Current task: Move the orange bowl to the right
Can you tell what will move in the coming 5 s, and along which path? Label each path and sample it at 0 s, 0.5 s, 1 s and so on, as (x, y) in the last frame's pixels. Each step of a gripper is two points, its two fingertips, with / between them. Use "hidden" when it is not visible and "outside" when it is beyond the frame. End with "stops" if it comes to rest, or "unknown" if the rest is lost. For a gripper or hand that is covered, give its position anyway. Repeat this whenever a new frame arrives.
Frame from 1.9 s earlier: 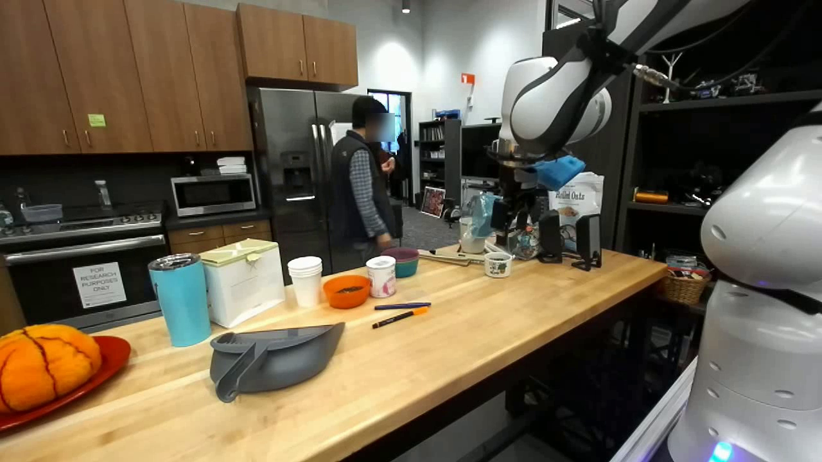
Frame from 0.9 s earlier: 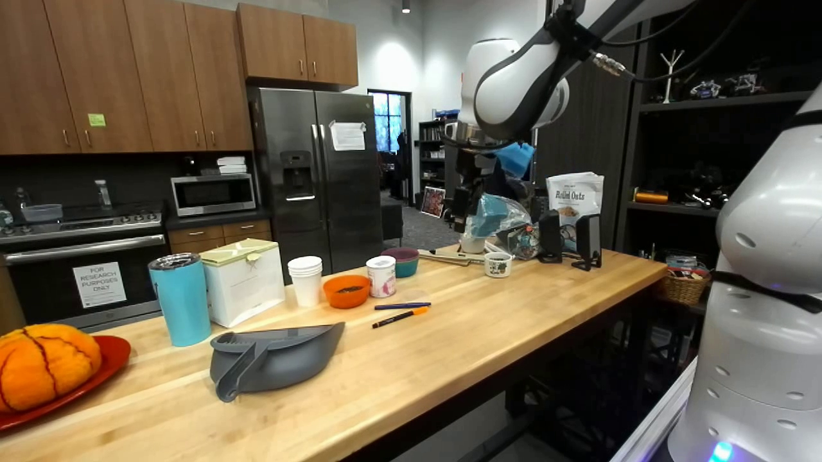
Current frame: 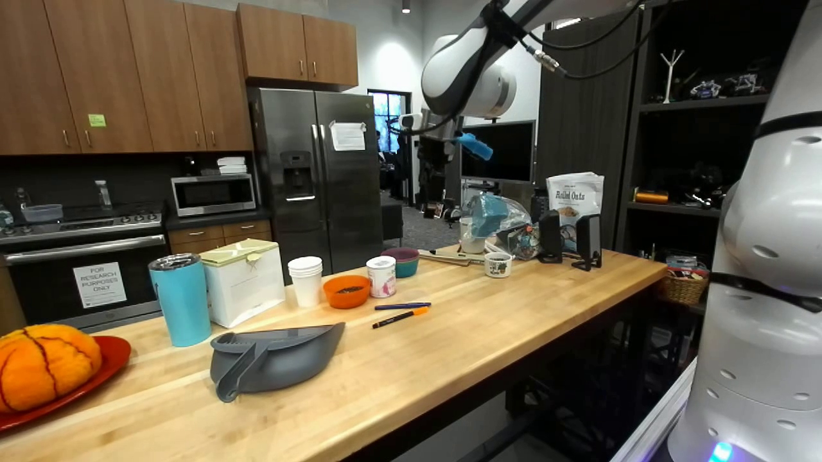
gripper: (422, 206)/(428, 220) (421, 206)/(427, 221) (398, 208)/(410, 223) (372, 224)/(385, 242) (368, 244)/(385, 262) (361, 260)/(380, 277) (353, 272)/(372, 288) (350, 280)/(370, 295) (348, 286)/(368, 301) (349, 292)/(369, 305) (357, 301)/(366, 306)

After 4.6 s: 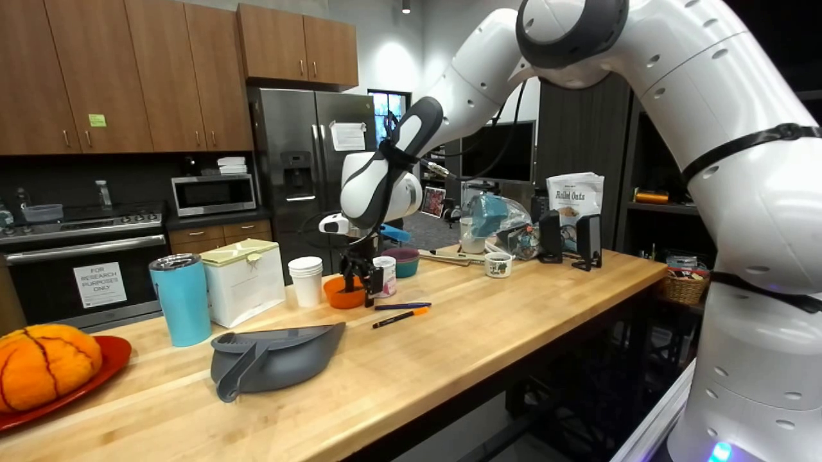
orange bowl: (347, 291) (346, 290) (346, 289) (344, 271) (351, 246) (382, 237) (419, 244) (468, 249) (498, 252) (515, 262) (528, 276)
gripper: (351, 294)/(369, 306) (359, 301)/(365, 306) (360, 297)/(361, 297) (355, 278)/(356, 278) (360, 252)/(360, 252) (390, 243)/(390, 244) (423, 253)/(423, 254) (471, 258)/(471, 259) (497, 258)/(497, 259) (508, 263)/(507, 264) (520, 279)/(520, 280)

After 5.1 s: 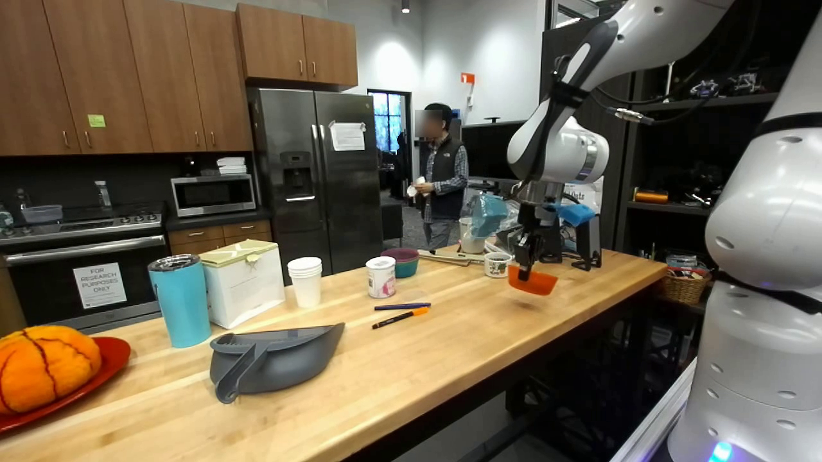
orange bowl: (532, 280) (541, 280) (554, 272) (546, 265) (541, 266) (533, 278) (535, 283) (544, 284) stops
gripper: (524, 281)/(523, 282) (531, 280)/(530, 281) (542, 273)/(541, 274) (535, 268)/(534, 268) (532, 267)/(531, 267) (515, 278)/(514, 278) (517, 284)/(516, 284) (526, 283)/(524, 283) (529, 285)/(520, 287) (531, 284)/(506, 288) (544, 274)/(516, 283)

